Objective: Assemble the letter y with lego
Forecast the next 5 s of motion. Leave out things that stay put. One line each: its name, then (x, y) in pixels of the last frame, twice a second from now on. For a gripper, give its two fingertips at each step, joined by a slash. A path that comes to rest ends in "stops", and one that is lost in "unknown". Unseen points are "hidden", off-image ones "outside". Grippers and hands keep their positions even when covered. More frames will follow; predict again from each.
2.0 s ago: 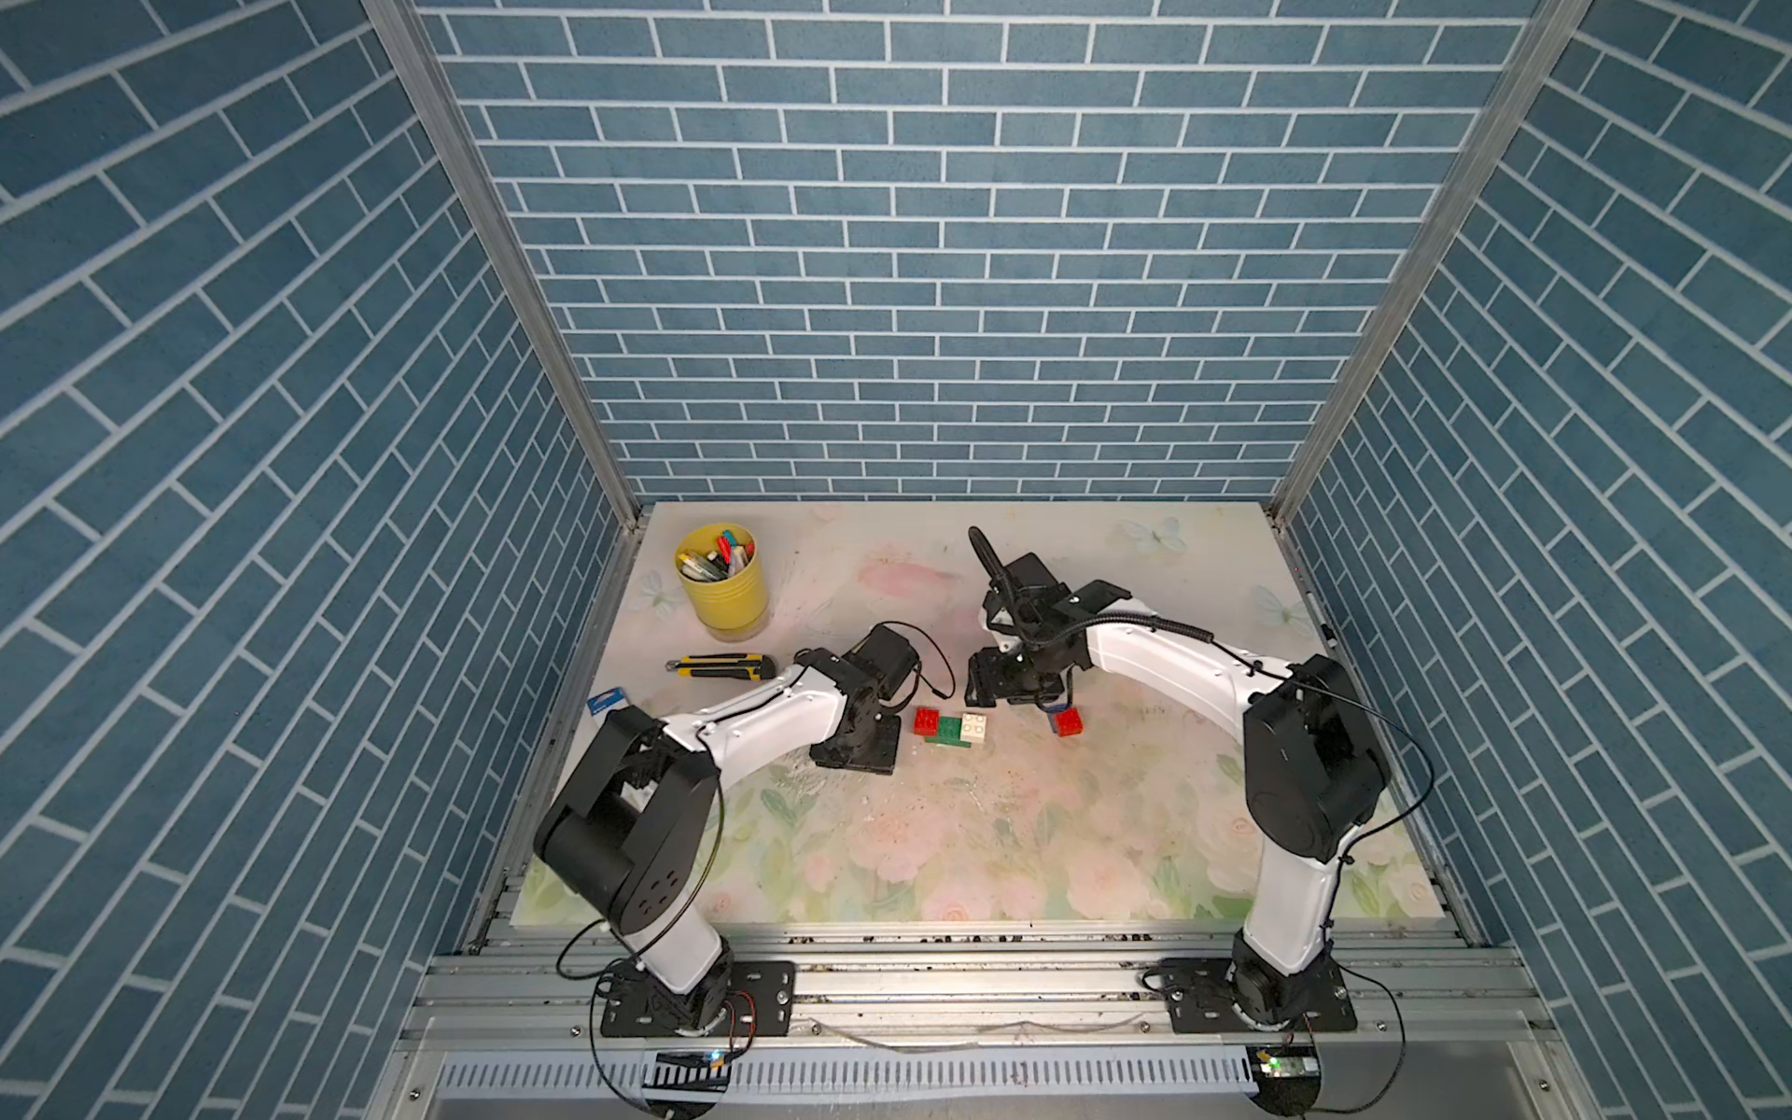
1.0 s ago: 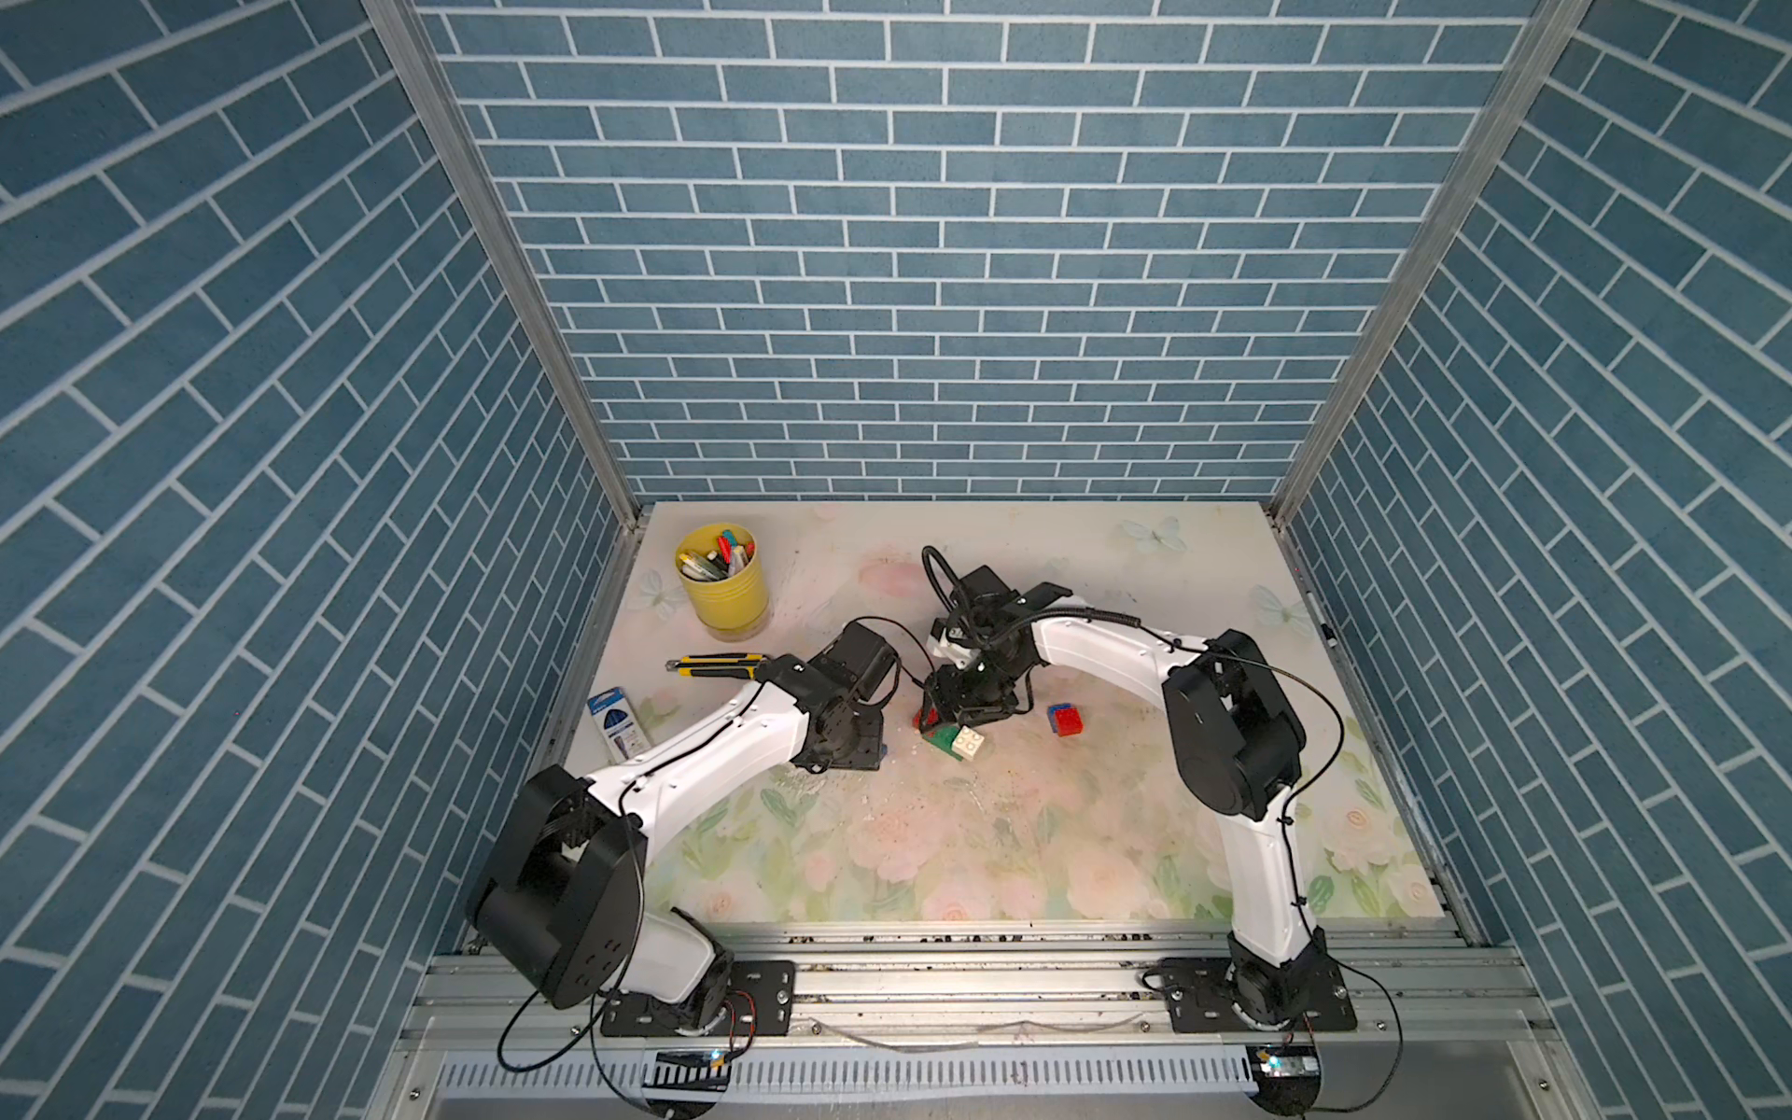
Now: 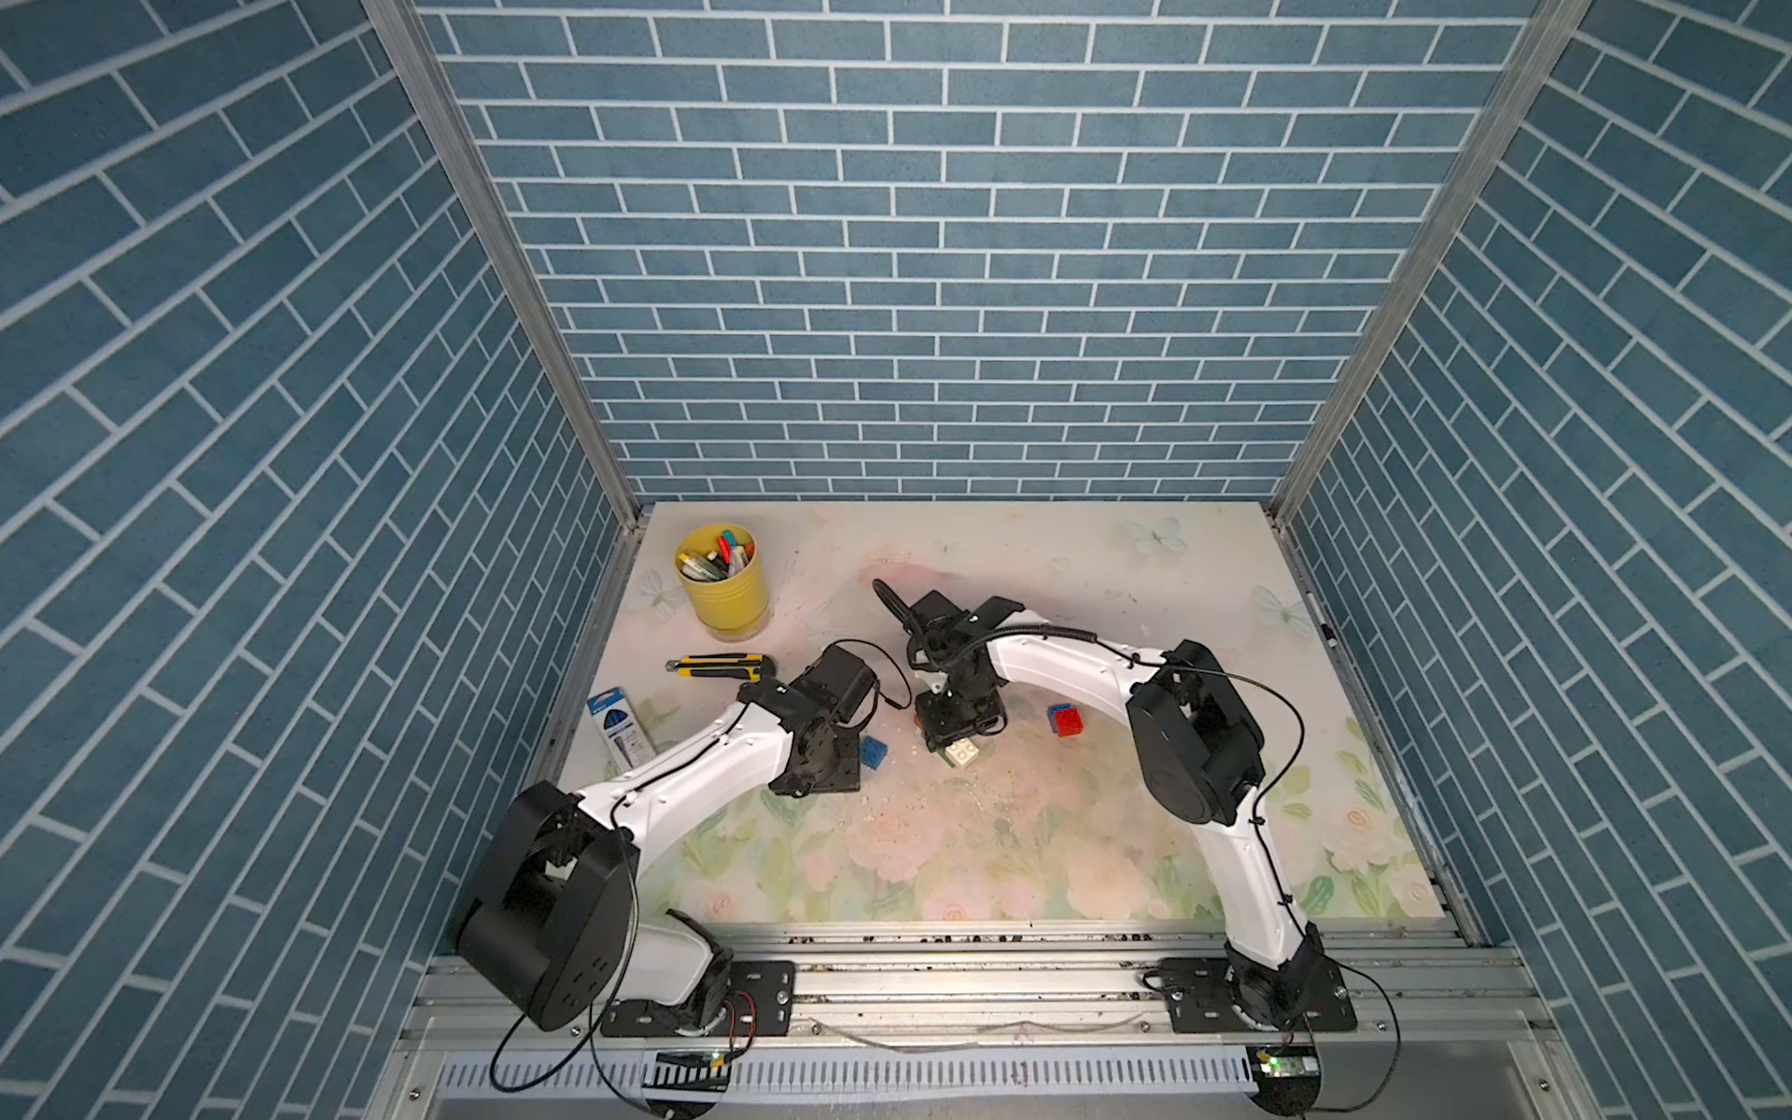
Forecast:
red, green and white lego bar: (946, 736) (949, 736) (963, 737) (976, 739) (986, 736) (986, 736) (983, 736) (937, 734) (913, 736) stops
robot's left gripper: (806, 777)/(847, 775) (797, 780)/(839, 776) (796, 759)/(836, 753) (818, 745)/(854, 741) (836, 747)/(869, 745) (857, 747)/(891, 745) (849, 754)/(885, 751) (803, 785)/(842, 778) (796, 805)/(836, 793) stops
robot's right gripper: (929, 749)/(955, 737) (935, 747)/(953, 739) (951, 747)/(971, 738) (965, 747)/(985, 738) (975, 745)/(994, 737) (976, 743)/(995, 736) (971, 745)/(990, 737) (915, 739)/(933, 728) (899, 755)/(916, 742) stops

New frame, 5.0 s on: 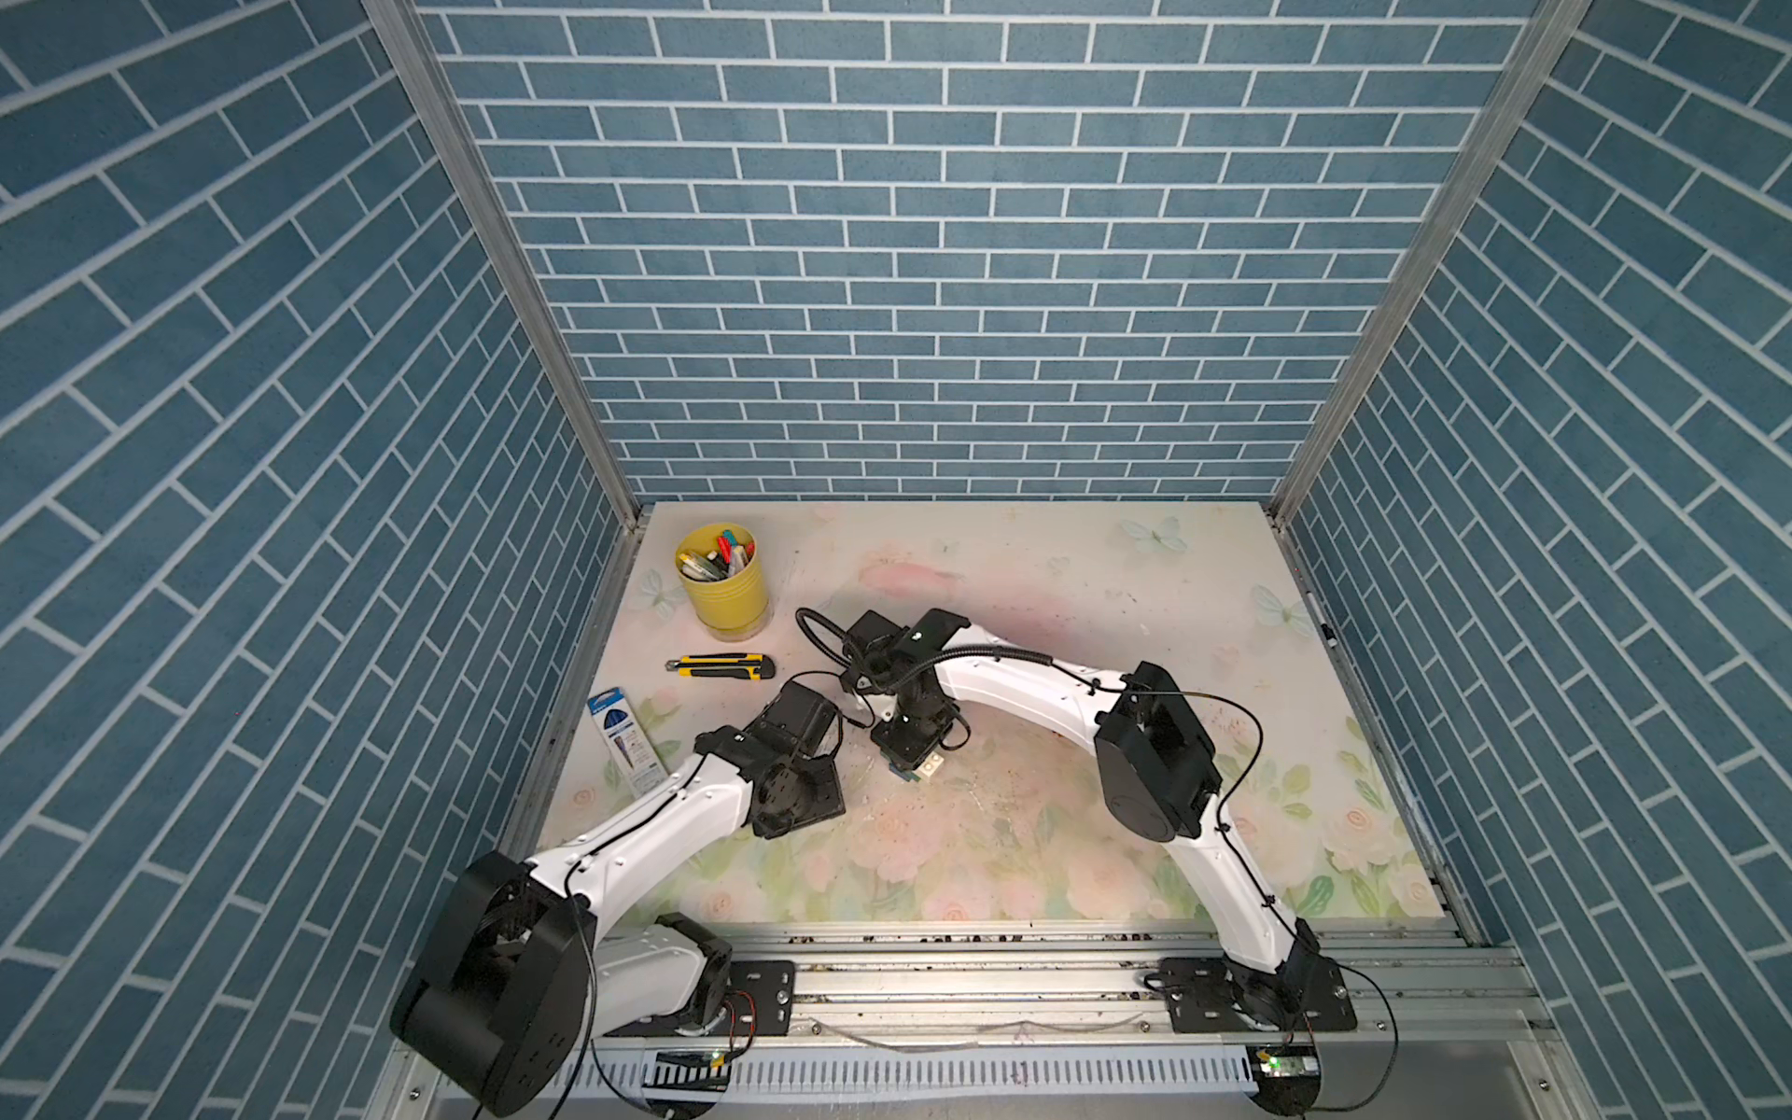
red, green and white lego bar: (910, 748) (910, 748) (910, 748) (913, 745) (937, 728) (983, 707) stops
small blue lego brick: (902, 767) hidden hidden hidden hidden hidden hidden hidden (986, 714) stops
robot's left gripper: (798, 814)/(836, 801) (797, 817)/(836, 804) (797, 818)/(836, 805) (797, 818)/(835, 805) (802, 818)/(840, 805) (827, 797)/(864, 787) (832, 798)/(869, 788) (837, 795)/(875, 786) (874, 777)/(912, 772) stops
robot's right gripper: (899, 769)/(913, 753) (900, 772)/(913, 754) (900, 774)/(912, 755) (901, 773)/(913, 754) (927, 746)/(941, 730) (978, 719)/(994, 706) (979, 716)/(1000, 700) (983, 708)/(1011, 689) (1045, 700)/(1083, 688) (1045, 716)/(1079, 707) (1049, 719)/(1070, 714)

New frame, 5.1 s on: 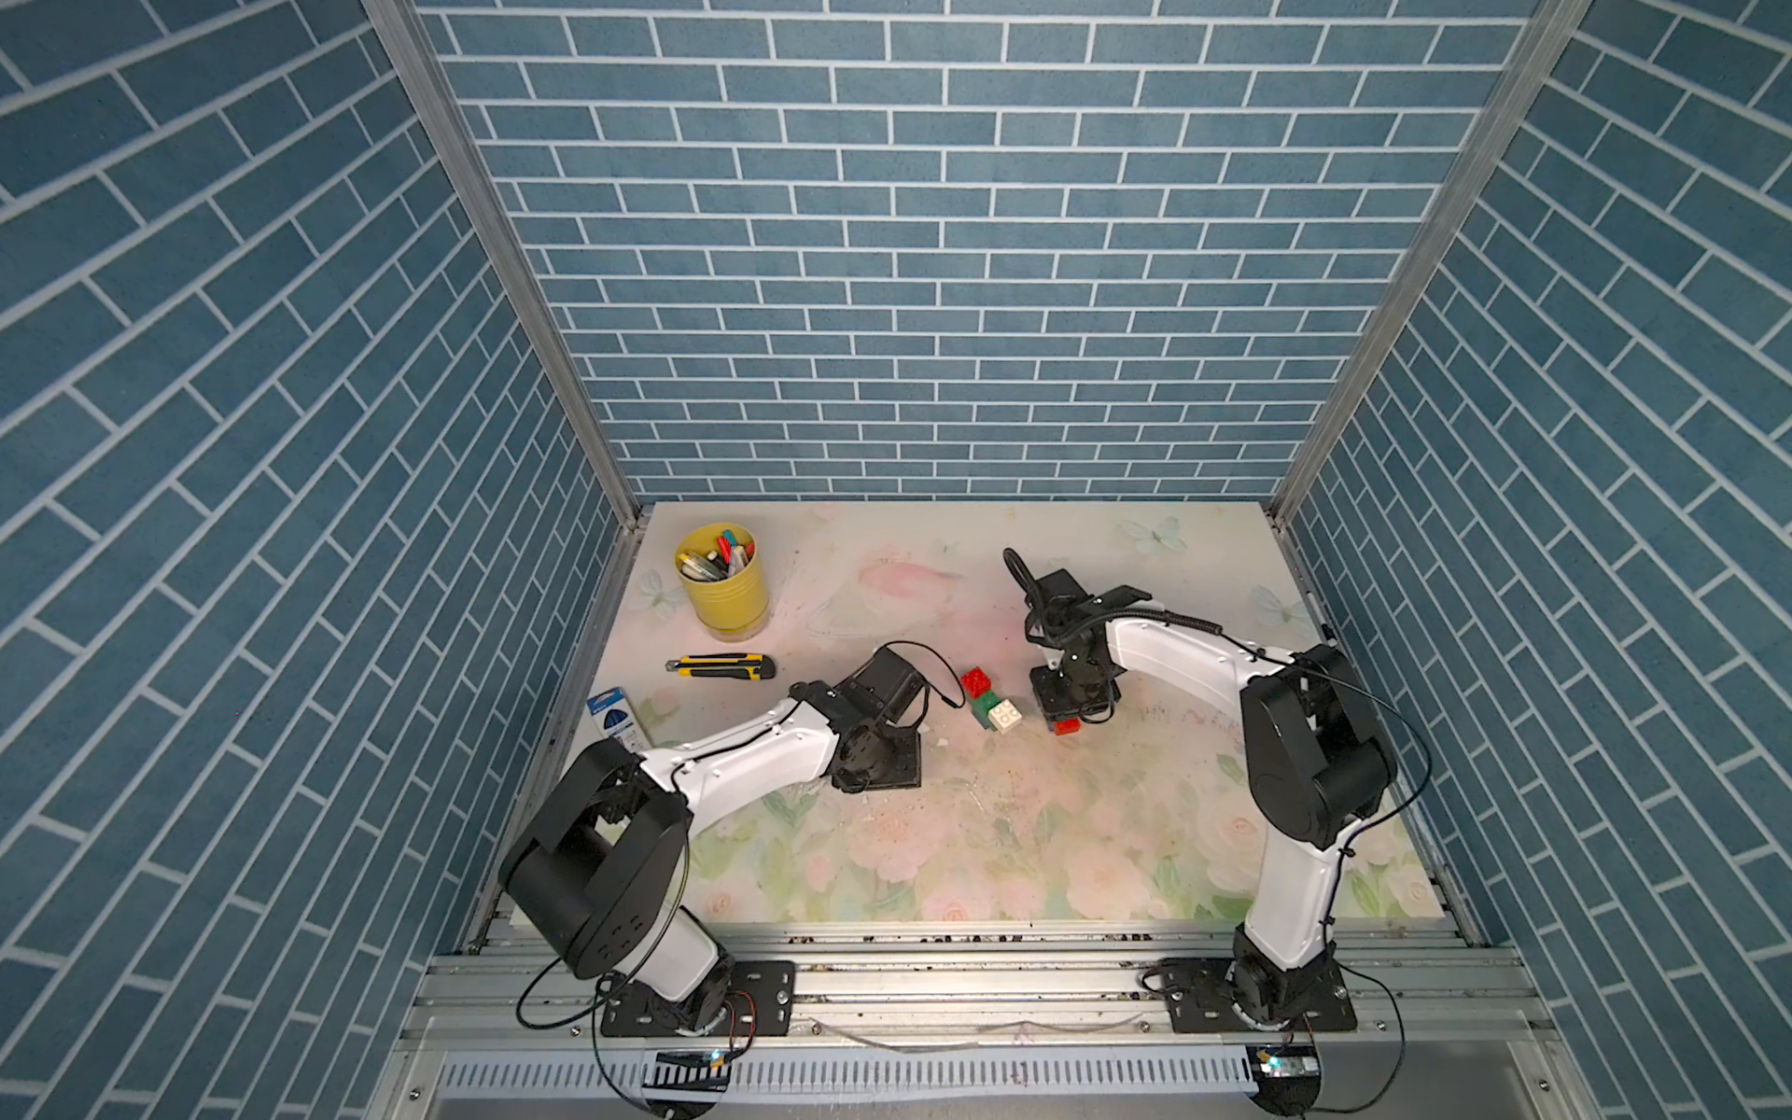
red and blue lego piece: (1064, 720) (1021, 728) (975, 737) (937, 746) stops
robot's left gripper: (879, 775)/(918, 772) (848, 781)/(887, 775) (829, 788)/(867, 778) (825, 796)/(864, 786) (826, 797)/(865, 786) (852, 776)/(887, 767) (881, 763)/(914, 749) (896, 756)/(927, 742) stops
robot's right gripper: (1049, 716)/(1069, 712) (992, 707)/(1011, 697) (936, 738)/(952, 724) (922, 757)/(937, 742) (918, 761)/(942, 734) (954, 718)/(981, 696) (998, 713)/(1029, 697) (998, 709)/(1028, 694) (1003, 711)/(1032, 697) (995, 711)/(1026, 697) (980, 709)/(1012, 696)

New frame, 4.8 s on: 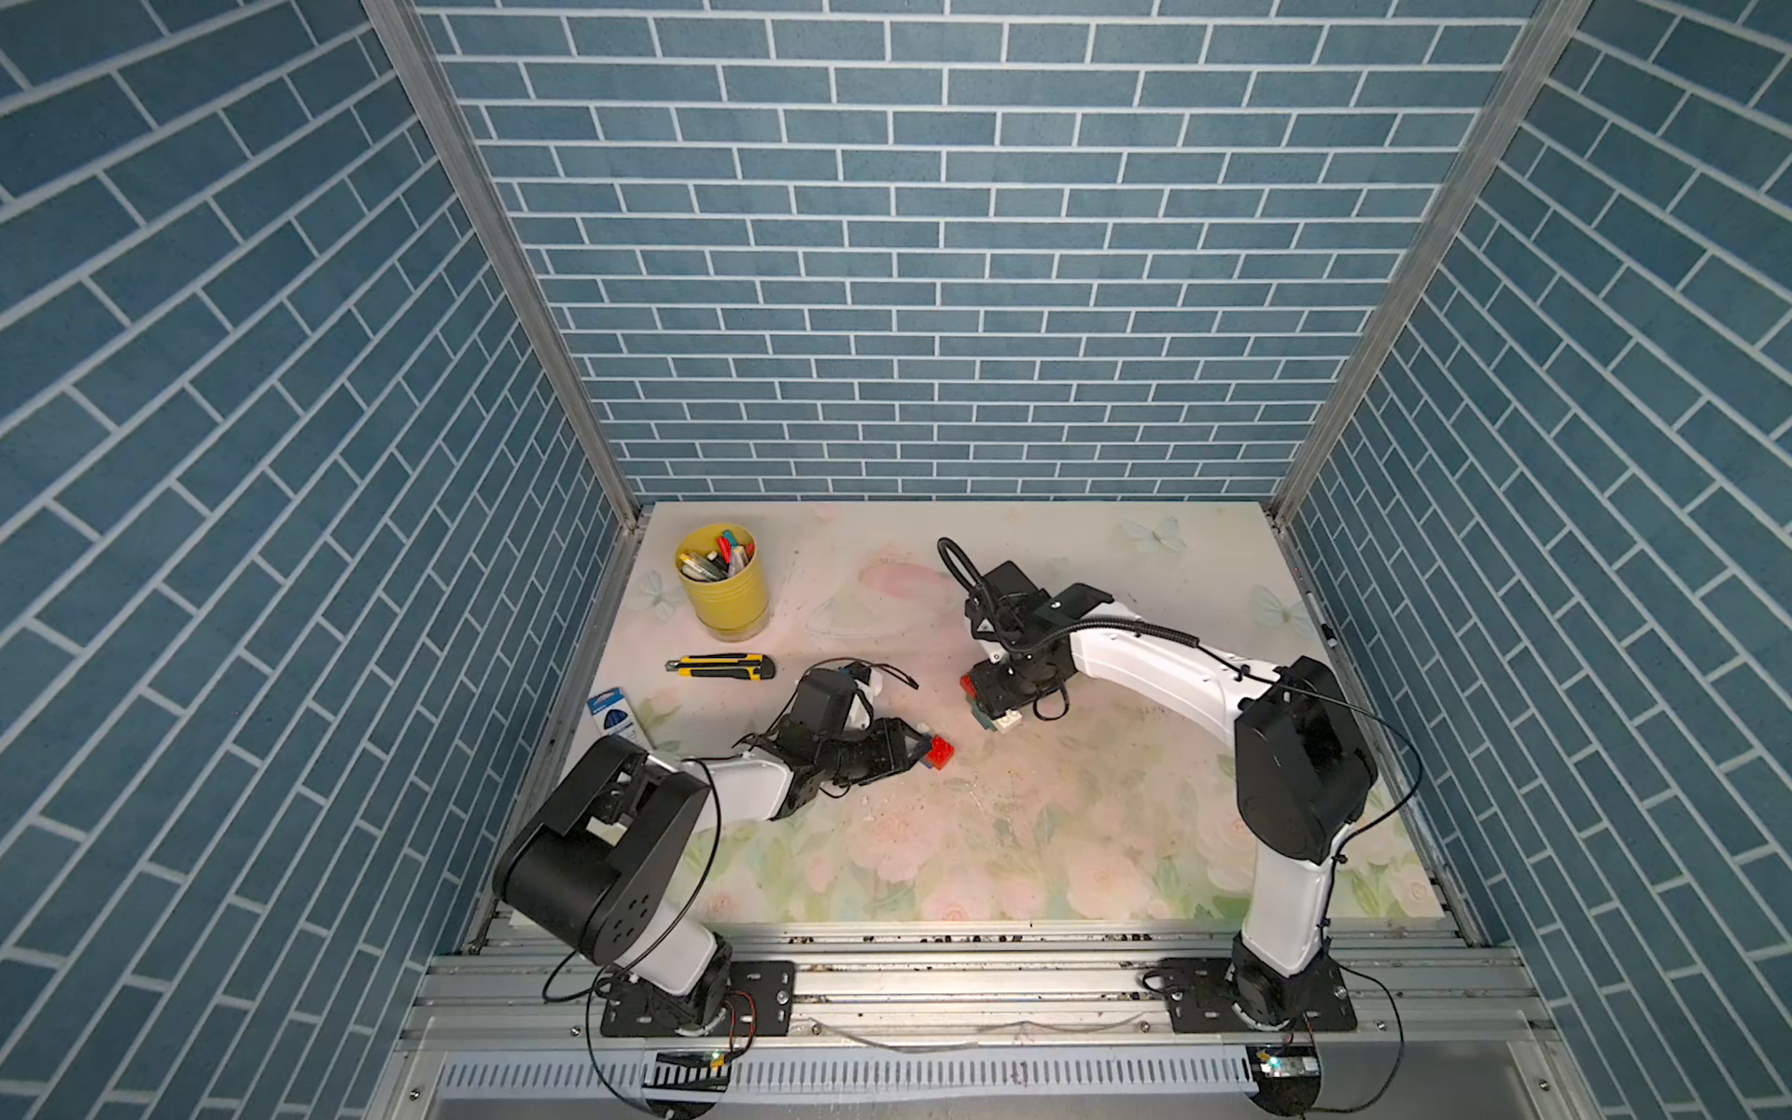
red, green and white lego bar: (988, 700) (988, 700) (988, 709) (987, 718) (977, 724) (972, 728) (969, 729) (963, 734) stops
small blue lego brick: (986, 714) (986, 714) (983, 725) (978, 735) (971, 741) (966, 745) (963, 746) (958, 750) stops
robot's right gripper: (981, 705)/(1013, 691) (975, 709)/(1003, 698) (977, 709)/(995, 702) (973, 735)/(990, 724) (958, 742)/(975, 729) (958, 742)/(974, 729) (958, 740)/(974, 726) (951, 748)/(966, 733) stops

